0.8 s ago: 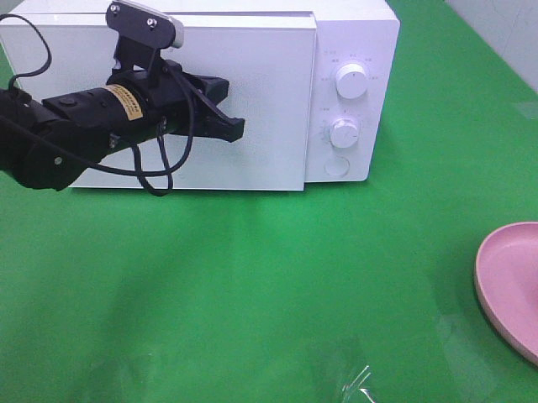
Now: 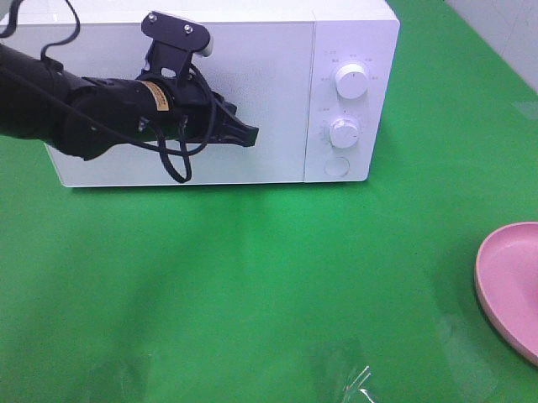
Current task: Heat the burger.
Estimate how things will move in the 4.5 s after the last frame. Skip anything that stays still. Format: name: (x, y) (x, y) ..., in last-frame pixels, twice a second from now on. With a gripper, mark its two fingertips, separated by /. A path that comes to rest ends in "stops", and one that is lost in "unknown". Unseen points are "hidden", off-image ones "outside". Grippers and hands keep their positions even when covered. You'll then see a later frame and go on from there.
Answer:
black robot gripper: (256, 137)/(236, 111) (239, 225)/(242, 182) (183, 264)/(197, 202) outside outside outside outside outside outside outside

